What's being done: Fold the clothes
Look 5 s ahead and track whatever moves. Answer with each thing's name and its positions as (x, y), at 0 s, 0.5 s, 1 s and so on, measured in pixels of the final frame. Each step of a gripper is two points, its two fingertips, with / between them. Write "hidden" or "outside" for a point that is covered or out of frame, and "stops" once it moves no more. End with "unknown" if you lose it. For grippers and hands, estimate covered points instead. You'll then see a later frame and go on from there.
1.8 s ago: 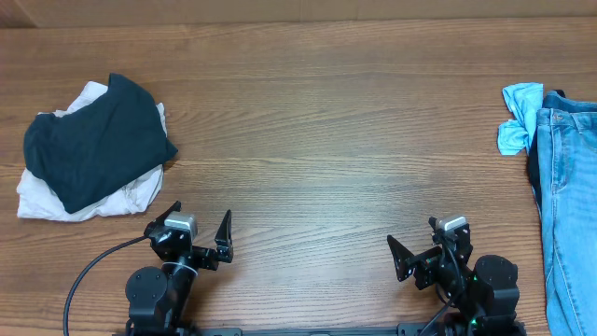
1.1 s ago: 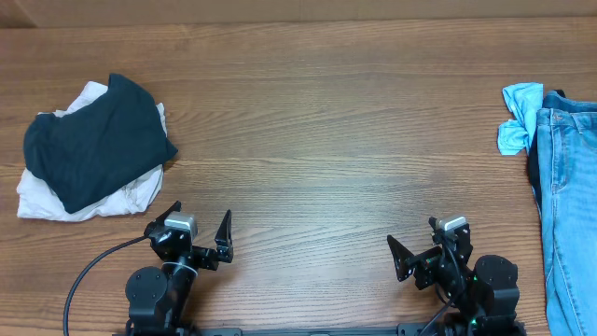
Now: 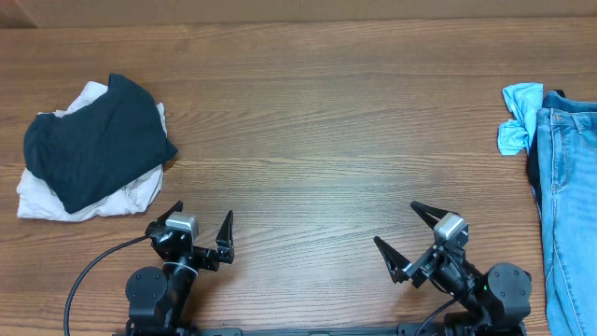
blue denim jeans: (574, 224) (574, 224) (574, 224) (574, 224) (574, 224) (577, 217) (561, 196) (482, 199) (402, 231) (368, 247) (368, 247)
black shirt: (571, 201) (571, 201) (571, 201) (571, 201) (571, 201) (568, 198) (558, 188) (550, 178) stops
light blue shirt: (555, 191) (555, 191) (555, 191) (555, 191) (555, 191) (552, 189) (547, 186) hidden (527, 168) stops
robot's left gripper: (182, 203)/(229, 212) (155, 183)/(211, 191) (180, 103)/(231, 111) (214, 154)/(254, 149) (215, 153)/(255, 147) (215, 148)/(255, 143) (215, 144)/(255, 140) (215, 142)/(254, 138) (153, 94)/(207, 95) (142, 99)/(198, 99) (154, 118)/(198, 118)
robot's right gripper: (375, 240)/(409, 205) (385, 222)/(418, 205) (399, 147)/(444, 143) (535, 120)/(564, 155) (556, 116)/(576, 147) (557, 140)/(558, 140) (571, 105)/(572, 105) (372, 94)/(372, 94) (235, 182)/(235, 182) (301, 133)/(305, 131) (469, 125)/(470, 125)

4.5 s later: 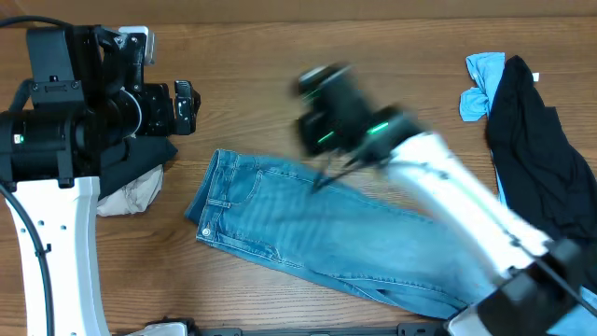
blue denim jeans: (368, 247) (368, 247) (368, 247) (368, 247) (368, 247) (368, 247) (355, 241) (321, 223) (294, 204) (289, 196) (306, 179)
dark folded garment: (98, 142) (98, 142) (98, 142) (98, 142) (98, 142) (98, 142) (96, 142) (90, 140) (81, 137) stops
white folded garment: (91, 163) (91, 163) (91, 163) (91, 163) (91, 163) (91, 163) (90, 163) (85, 161) (75, 156) stops
black shirt: (548, 177) (548, 177) (552, 180) (562, 188) (571, 196) (576, 201) (576, 201) (576, 201) (575, 208) (573, 215) (573, 215)
light blue shirt: (527, 168) (527, 168) (532, 173) (544, 186) (557, 199) (564, 207) stops
robot's left gripper: (142, 99)/(198, 99) (154, 118)/(198, 118) (189, 144)/(226, 143) (188, 142)/(228, 141) (187, 151)/(230, 150) (203, 167)/(239, 168) (216, 181)/(217, 181) (154, 158)/(154, 157) (100, 147)/(101, 147) (102, 149)/(102, 149) (119, 147)/(129, 141)
robot's right gripper: (301, 133)/(305, 131) (469, 125)/(470, 125) (503, 151)/(503, 151) (566, 178)/(566, 180) (540, 92)/(550, 114) (460, 97)/(478, 115) (464, 107)/(488, 126) (463, 116)/(489, 136) (455, 175)/(485, 199) (439, 226)/(440, 228) (448, 156)/(448, 156)

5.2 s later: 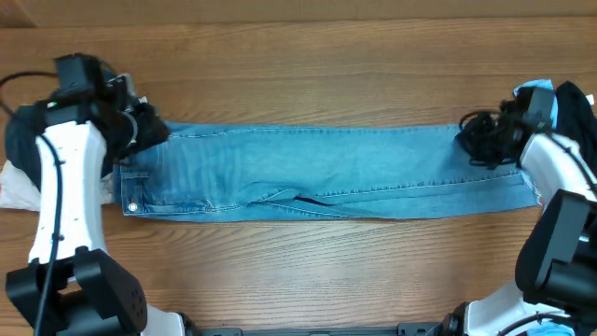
blue denim jeans: (317, 172) (317, 170) (317, 169) (332, 167) (343, 167) (343, 169) (336, 161) (336, 161) (336, 162) (335, 161) (332, 154)
robot's left gripper: (145, 142)/(166, 131) (160, 151)/(180, 143) (158, 155)/(186, 144) (146, 152)/(183, 139) (156, 124)/(191, 115) (175, 135)/(175, 135) (160, 121)/(161, 121) (157, 119)/(158, 119) (156, 119)/(157, 119) (152, 119)/(153, 119) (132, 118)/(133, 118)
robot's right gripper: (455, 138)/(457, 140) (393, 152)/(396, 154) (397, 156)/(397, 156) (439, 158)/(441, 159) (423, 134)/(437, 146) (423, 134)/(438, 147) (430, 141)/(450, 155) (450, 128)/(474, 149) (471, 130)/(484, 141) (492, 129)/(492, 129) (506, 118)/(506, 118)

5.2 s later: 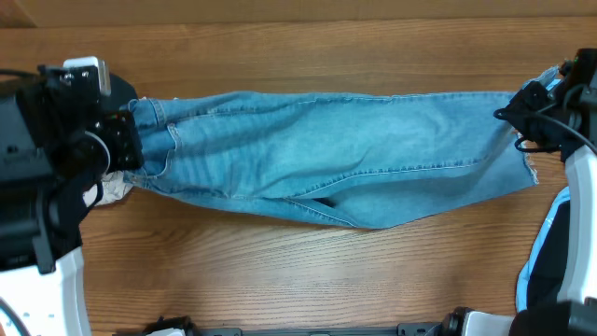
blue denim jeans: (331, 152) (322, 148) (309, 127) (308, 130) (308, 130) (310, 128) (315, 124) stops
robot's left gripper: (128, 119)/(129, 118) (107, 127)/(108, 127) (139, 68)/(174, 58) (131, 90)/(165, 83) (133, 100)/(164, 93) (132, 100)/(165, 93) (131, 98)/(165, 91) (129, 95)/(165, 87) (128, 94)/(165, 86) (127, 91)/(165, 83) (125, 87)/(165, 79)
robot's right gripper: (512, 112)/(512, 112) (531, 101)/(531, 101) (464, 92)/(484, 111) (472, 158)/(497, 181) (464, 170)/(480, 186) (465, 177)/(468, 181) (541, 178)/(542, 178) (517, 161)/(517, 161) (480, 153)/(510, 175) (483, 176)/(483, 176) (506, 164)/(506, 164)

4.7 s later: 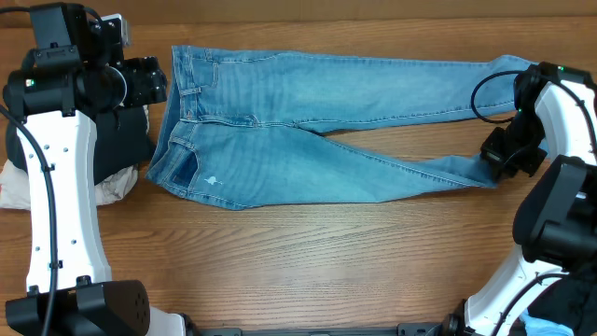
robot's left gripper: (126, 88)/(165, 80) (125, 87)/(165, 79) (125, 88)/(165, 79) (123, 86)/(166, 77) (123, 87)/(167, 79) (135, 120)/(174, 113) (136, 117)/(174, 110) (140, 114)/(178, 107) stops
robot's right gripper: (496, 181)/(496, 181) (479, 132)/(482, 134) (473, 151)/(509, 174) (480, 173)/(480, 173) (475, 137)/(477, 138) (474, 158)/(474, 158) (453, 155)/(453, 155) (400, 104)/(400, 105) (445, 104)/(445, 104) (489, 100)/(489, 100) (478, 102)/(478, 102)

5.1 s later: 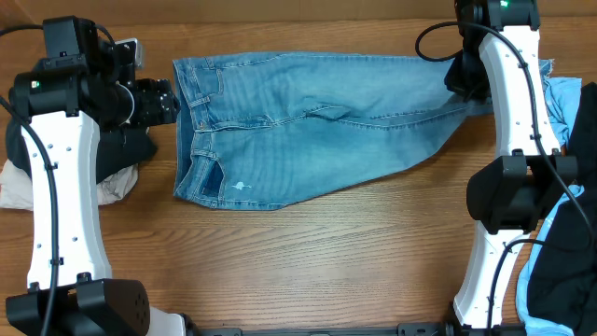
blue denim jeans: (322, 119) (319, 123) (317, 125) (311, 132) (307, 136) (305, 135) (303, 133) (300, 134) stops
robot's left gripper: (139, 114)/(179, 106) (220, 143)/(250, 149) (230, 193)/(241, 193) (175, 205)/(176, 204) (160, 210)/(163, 208) (158, 210)/(163, 208) stops
robot's right gripper: (474, 102)/(474, 102) (443, 110)/(445, 111) (436, 112)/(443, 115) (428, 109)/(459, 122) (467, 116)/(468, 116) (414, 75)/(437, 87) (446, 84)/(466, 100) (372, 65)/(398, 74) (418, 85)/(419, 86) (398, 112)/(410, 120) (391, 115)/(401, 122)

